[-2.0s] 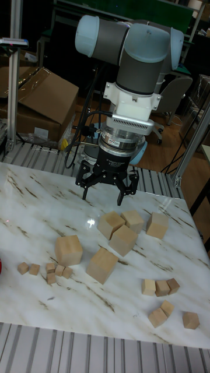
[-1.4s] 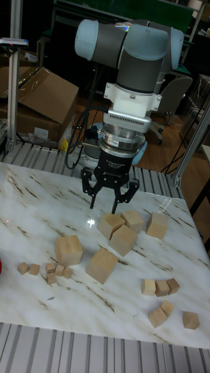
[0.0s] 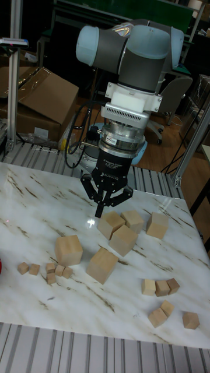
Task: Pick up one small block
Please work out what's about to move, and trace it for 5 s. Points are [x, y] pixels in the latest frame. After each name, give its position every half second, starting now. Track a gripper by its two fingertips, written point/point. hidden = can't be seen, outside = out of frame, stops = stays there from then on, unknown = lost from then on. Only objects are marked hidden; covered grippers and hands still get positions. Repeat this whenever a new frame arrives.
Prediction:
black two-finger gripper: [96, 217]/[99, 217] [94, 215]/[97, 216] [91, 214]/[94, 215] [102, 219]/[105, 220] [104, 220]/[107, 221] [104, 220]/[106, 220] [102, 216]/[105, 216] [101, 214]/[104, 214] [101, 211]/[104, 211] [99, 210]/[101, 210] [118, 231]/[120, 230]

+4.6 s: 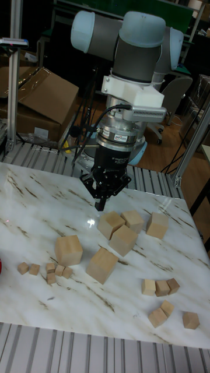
pale wooden cube: [149, 287] [149, 287] [149, 287] [149, 287] [149, 287] [149, 287] [149, 287] [149, 287] [149, 287] [148, 285] [145, 281]
black two-finger gripper: [98, 210]/[101, 210] [123, 236]/[125, 235] [147, 262]/[148, 261] [154, 269]/[155, 267] [157, 271]/[157, 268] [159, 281]/[158, 268] [158, 292]/[154, 273] [155, 295]/[152, 277] [153, 294]/[151, 280] [149, 292]/[150, 281] [145, 288]/[147, 277]

